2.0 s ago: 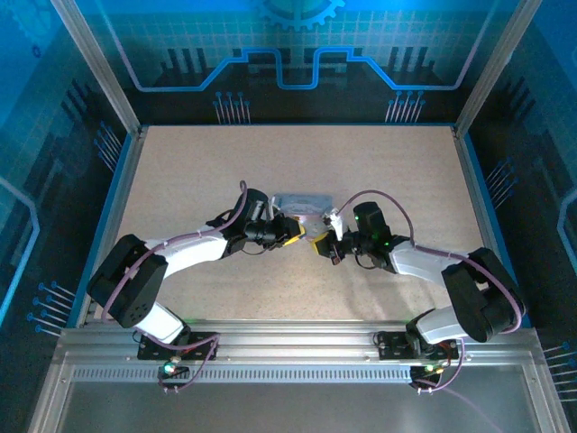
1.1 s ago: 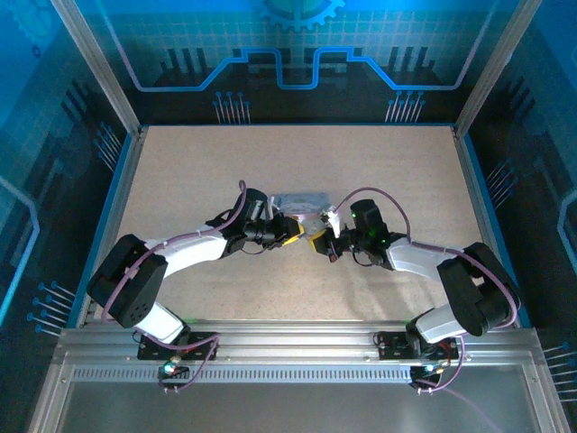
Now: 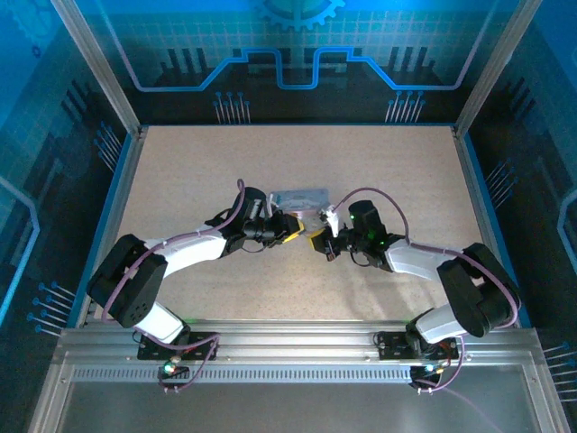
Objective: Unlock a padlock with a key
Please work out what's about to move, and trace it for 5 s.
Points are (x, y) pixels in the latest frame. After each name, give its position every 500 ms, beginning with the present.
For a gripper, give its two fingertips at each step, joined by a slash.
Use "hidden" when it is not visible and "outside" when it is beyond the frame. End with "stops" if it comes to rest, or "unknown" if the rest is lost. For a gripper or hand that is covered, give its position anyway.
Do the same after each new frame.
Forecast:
robot's left gripper: (299, 229)/(302, 226) (301, 228)/(304, 226) (301, 228)/(304, 226) (299, 228)/(302, 226) (302, 230)/(305, 227) (306, 232)/(312, 228) (298, 236)/(309, 229) (276, 229)/(287, 221) (281, 239)/(289, 231) (292, 240)/(298, 232) (297, 241)/(300, 233)

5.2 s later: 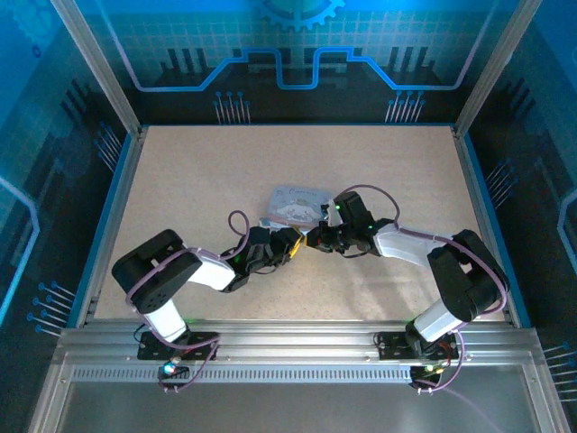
robot's right gripper: (307, 242)/(307, 242) (306, 242)/(306, 242) (308, 241)/(315, 244) (323, 221)/(344, 212) (323, 256)/(335, 222) (313, 259)/(317, 233) (310, 248)/(313, 234) (308, 242)/(310, 234) (308, 238)/(308, 238) stops

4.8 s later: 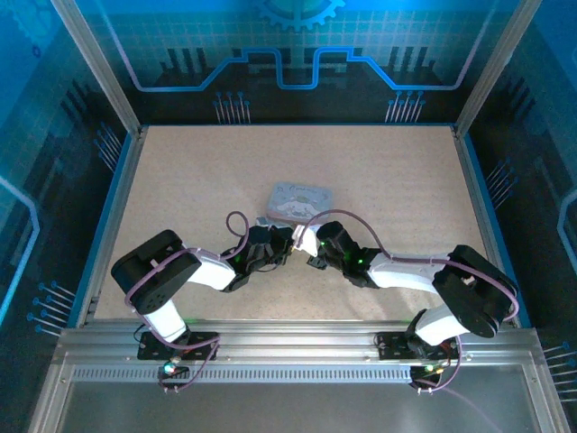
light blue cartoon tin box: (298, 209) (303, 211) (307, 212) (310, 213) (312, 214) (313, 215) (313, 215) (308, 213) (304, 212) stops
small silver key: hidden hidden hidden (328, 239) (333, 241) (329, 248) (327, 251) (325, 248) stops
robot's left gripper: (297, 232)/(298, 231) (293, 238)/(297, 229) (250, 226)/(260, 213) (249, 216)/(266, 204) (273, 202)/(290, 193) (274, 208)/(290, 201) (272, 210)/(288, 204) (266, 218)/(282, 211) (261, 223)/(277, 216) stops
robot's right gripper: (308, 238)/(308, 238) (309, 239)/(310, 239) (321, 236)/(321, 236) (332, 239)/(332, 238) (335, 242)/(335, 242) (335, 246)/(337, 246) (336, 239)/(346, 239) (326, 217)/(336, 219) (327, 214)/(339, 214) (327, 229)/(334, 231) (325, 232)/(330, 234)

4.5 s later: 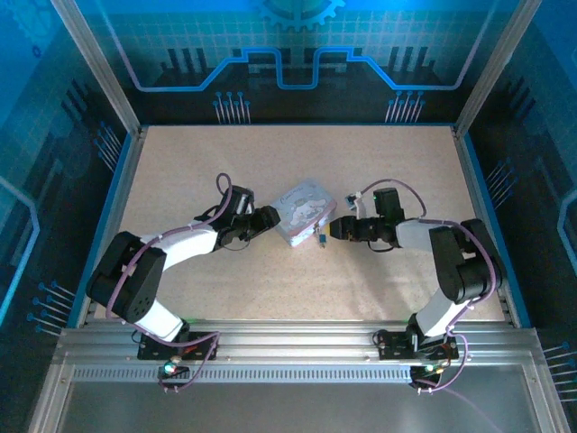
small blue padlock: (321, 235) (321, 235) (321, 235) (320, 235) (319, 235) (317, 235) (317, 232) (319, 227) (324, 225) (333, 227) (341, 244)
small silver key: (324, 245) (324, 245) (324, 245) (322, 246) (319, 246) (316, 246) (315, 242) (315, 236) (318, 234) (327, 236) (335, 255)
robot's left gripper: (260, 224)/(276, 216) (260, 224)/(276, 216) (260, 225)/(276, 217) (260, 225)/(276, 217) (260, 225)/(276, 217) (260, 226)/(276, 217) (260, 226)/(276, 218) (260, 226)/(276, 218) (260, 226)/(276, 218) (246, 221)/(270, 212) (217, 207)/(245, 197)
robot's right gripper: (327, 229)/(334, 231) (324, 232)/(330, 234) (321, 228)/(325, 230) (319, 230)/(323, 231) (320, 230)/(321, 230) (320, 229)/(320, 230) (321, 226)/(321, 226) (324, 221)/(324, 221) (328, 218)/(328, 218) (338, 218)/(338, 218) (352, 244)/(352, 244)

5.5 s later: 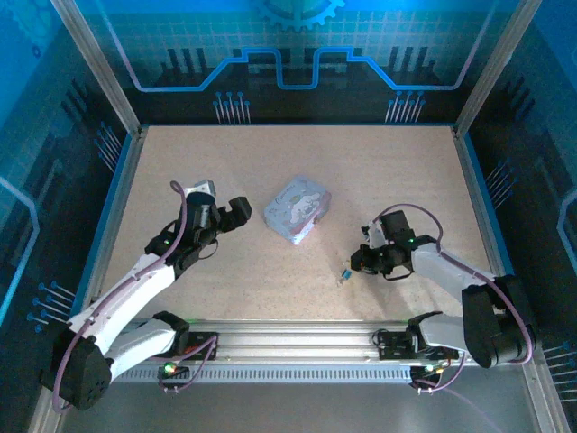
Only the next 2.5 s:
robot's left gripper: (212, 211)/(241, 201) (211, 213)/(240, 203) (187, 205)/(219, 194) (155, 204)/(191, 194) (171, 210)/(205, 206) (183, 205)/(215, 202)
robot's right gripper: (352, 265)/(353, 265) (349, 260)/(351, 261) (354, 232)/(366, 234) (391, 200)/(422, 207) (388, 216)/(419, 218) (380, 204)/(411, 203)

